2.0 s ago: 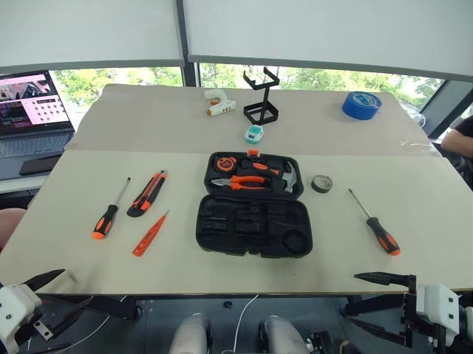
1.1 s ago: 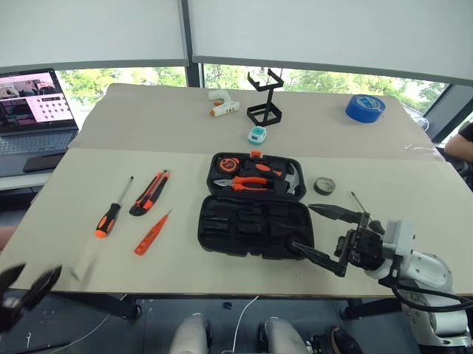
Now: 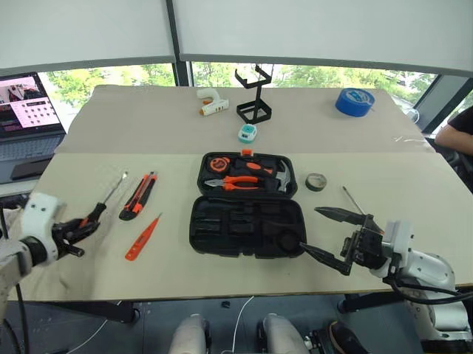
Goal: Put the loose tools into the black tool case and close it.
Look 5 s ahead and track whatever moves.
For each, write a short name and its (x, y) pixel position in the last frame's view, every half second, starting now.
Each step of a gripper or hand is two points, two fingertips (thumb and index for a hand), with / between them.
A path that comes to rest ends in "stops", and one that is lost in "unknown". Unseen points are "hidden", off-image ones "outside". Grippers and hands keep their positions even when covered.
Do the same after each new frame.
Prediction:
small black and orange screwdriver: (96, 211) (218, 204) (236, 202) (239, 205) stops
large black and orange screwdriver: (372, 225) (378, 226) (380, 228) (379, 227) (381, 229) (381, 228) (381, 228) (381, 228) (378, 227) (378, 224) (380, 219)
black smartphone: (31, 170) (38, 166) (33, 173) (0, 170) hidden hidden hidden hidden hidden hidden hidden
left gripper: (86, 219)/(100, 223) (205, 200)/(207, 212) (234, 196)/(235, 207) (238, 191)/(239, 206) (241, 195)/(242, 201) (248, 209)/(249, 213) (246, 202)/(246, 206) (249, 193)/(252, 200) (198, 184)/(212, 209) (185, 223)/(196, 261) (208, 225)/(217, 267)
right gripper: (314, 209)/(299, 243) (338, 199)/(320, 234) (340, 208)/(319, 240) (337, 206)/(316, 239) (338, 205)/(316, 236) (337, 209)/(315, 240) (333, 211)/(311, 242) (350, 214)/(324, 241) (416, 252)/(382, 265) (428, 265)/(399, 273) (394, 225)/(387, 232)
human hand on the left: outside (28, 170)/(39, 184) (22, 181)/(33, 185) outside outside outside (27, 159)/(30, 157) (14, 156)/(18, 152) outside outside outside

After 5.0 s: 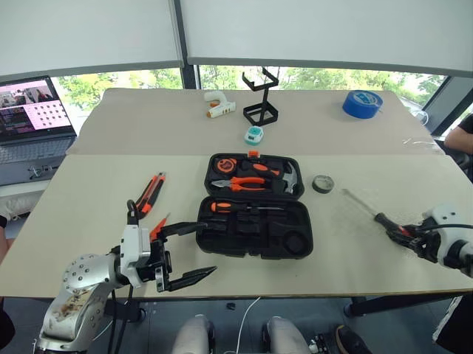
large black and orange screwdriver: (380, 219) (364, 201) (271, 214) (273, 215) (268, 216) (268, 218) (267, 218) (269, 218) (266, 218) (273, 218) (272, 218)
orange voltage tester pen: (151, 239) (143, 241) (151, 239) (149, 240) (145, 240) (146, 241) (143, 242) (146, 240) (144, 241) (148, 234) (161, 221)
black smartphone: hidden hidden hidden hidden hidden hidden (12, 152) (50, 147) (43, 155) (55, 152) (52, 153)
left gripper: (208, 225)/(217, 267) (191, 218)/(205, 256) (170, 225)/(188, 257) (171, 222)/(190, 254) (171, 221)/(189, 252) (171, 222)/(190, 253) (143, 234)/(166, 259) (30, 282)/(66, 287) (115, 233)/(140, 246) (141, 232)/(153, 236) (161, 216)/(167, 223)
right gripper: (394, 225)/(387, 232) (379, 204)/(370, 216) (287, 209)/(286, 222) (285, 207)/(285, 223) (272, 192)/(271, 215) (261, 210)/(261, 215) (268, 210)/(267, 219) (332, 201)/(319, 232) (302, 195)/(293, 232) (303, 198)/(294, 235) (317, 204)/(307, 239)
human hand on the left: outside outside outside outside outside outside (16, 155)/(20, 158) (46, 157)/(54, 150) (46, 161)/(55, 153) (63, 145)/(65, 156) (52, 140)/(58, 153)

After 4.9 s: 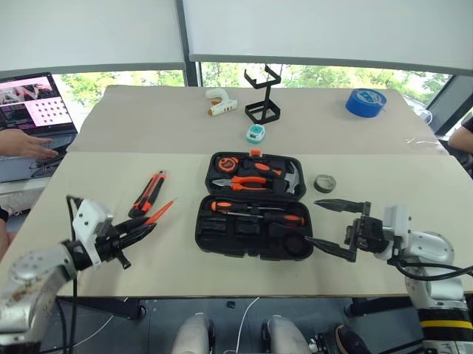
orange voltage tester pen: (148, 222) (212, 218) (222, 217) (225, 216) (233, 227) (237, 228) (235, 228) (233, 229) stops
left gripper: (150, 218)/(157, 223) (207, 211)/(208, 223) (217, 211)/(217, 221) (218, 210)/(218, 221) (227, 220)/(227, 231) (233, 223)/(233, 234) (233, 221)/(234, 238) (237, 221)/(232, 235) (241, 223)/(233, 230) (241, 225)/(238, 230) (195, 215)/(200, 224)
right gripper: (313, 202)/(304, 237) (330, 209)/(319, 245) (330, 211)/(316, 246) (330, 212)/(316, 247) (330, 213)/(316, 247) (328, 213)/(315, 246) (326, 212)/(313, 246) (324, 211)/(310, 245) (322, 211)/(308, 244) (321, 210)/(307, 243) (329, 215)/(316, 248)

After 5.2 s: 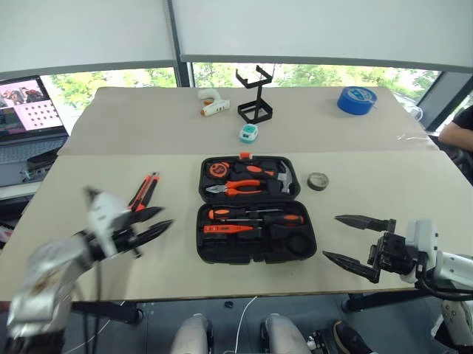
orange and black utility knife: (141, 196) (148, 194) (146, 194) (158, 200) (216, 234) (252, 253) (254, 251) (250, 248) (249, 246) (250, 248) (250, 250)
black smartphone: (44, 159) (53, 153) (49, 155) (48, 155) (55, 152) stops
left gripper: (164, 208)/(174, 220) (71, 229)/(107, 235) (117, 194)/(144, 199) (151, 198)/(165, 206) (210, 226)/(210, 245) (246, 247)/(248, 264) (248, 244)/(247, 261) (244, 241)/(242, 258) (243, 239)/(241, 258) (246, 240)/(244, 253) (252, 241)/(249, 245)
right gripper: (335, 218)/(322, 251) (324, 211)/(309, 245) (312, 198)/(296, 230) (318, 205)/(301, 237) (337, 223)/(325, 260) (360, 238)/(352, 277) (361, 237)/(353, 276) (358, 234)/(350, 273) (355, 234)/(348, 273) (352, 229)/(343, 266) (348, 222)/(336, 256)

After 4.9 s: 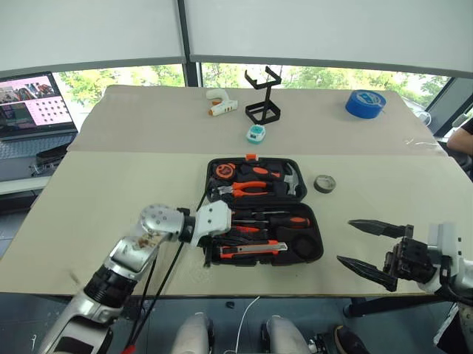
black electrical tape roll: (324, 184) (326, 185) (323, 184) (319, 182) (321, 181) (320, 181) (323, 182) (304, 203) (310, 241) (312, 245) (310, 246)
black smartphone: (54, 153) (57, 154) (54, 157) (47, 159) (47, 156) (44, 157) (44, 157) (47, 155) (47, 155) (52, 152) (51, 152)
left gripper: (250, 240)/(248, 244) (258, 242)/(256, 247) (222, 223)/(226, 235) (159, 190)/(175, 215) (194, 178)/(210, 205) (215, 189)/(229, 220) (220, 195)/(231, 229) (217, 222)/(222, 261) (220, 226)/(226, 265) (215, 219)/(224, 255) (193, 200)/(206, 223)
right gripper: (348, 222)/(336, 257) (347, 221)/(333, 255) (379, 225)/(356, 250) (432, 234)/(396, 243) (359, 165)/(342, 188) (321, 174)/(313, 198) (321, 177)/(316, 190) (307, 205)/(304, 215) (310, 243)/(305, 256) (313, 234)/(314, 251) (323, 204)/(323, 226)

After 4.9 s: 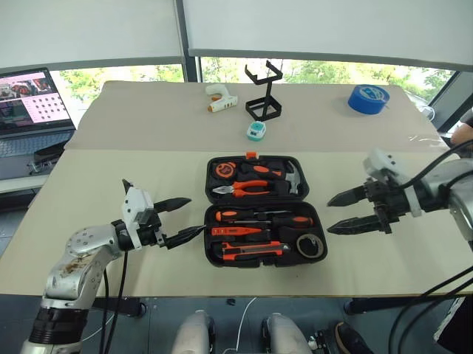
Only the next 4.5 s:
black tool case: (262, 212) (259, 211) (258, 212) (258, 215) (257, 215) (257, 212) (257, 209) (255, 205) (253, 237) (252, 255)
small black and orange screwdriver: (247, 215) (244, 215) (243, 215) (243, 216) (242, 217) (241, 215) (241, 213) (239, 215) (235, 232) hidden
large black and orange screwdriver: (281, 221) (278, 220) (276, 222) (276, 225) (276, 227) (275, 224) (275, 221) (272, 223) (268, 241) hidden
orange voltage tester pen: (236, 232) (234, 231) (232, 232) (231, 233) (230, 233) (230, 231) (230, 228) (229, 231) (223, 248) hidden
orange and black utility knife: (251, 251) (249, 250) (246, 251) (244, 252) (243, 252) (243, 249) (244, 247) (242, 251) (235, 271) hidden
black electrical tape roll: (310, 246) (307, 245) (305, 247) (304, 252) (302, 253) (303, 248) (303, 243) (302, 247) (299, 268) hidden
black smartphone: (52, 152) (46, 154) (45, 154) (47, 153) (46, 153) (45, 154) (43, 155) (41, 153) (48, 153) (51, 154)
left gripper: (191, 200)/(206, 226) (200, 202)/(206, 212) (202, 202)/(205, 207) (189, 199)/(198, 207) (184, 189)/(199, 198) (193, 186)/(202, 193) (202, 183)/(205, 188) (202, 180)/(204, 184) (179, 212)/(186, 219) (155, 213)/(166, 226)
right gripper: (327, 205)/(327, 230) (308, 200)/(308, 211) (306, 199)/(304, 204) (322, 198)/(312, 207) (313, 187)/(308, 192) (307, 183)/(304, 188) (302, 179)/(301, 184) (303, 176)/(303, 180) (322, 216)/(318, 225) (343, 252)/(338, 266)

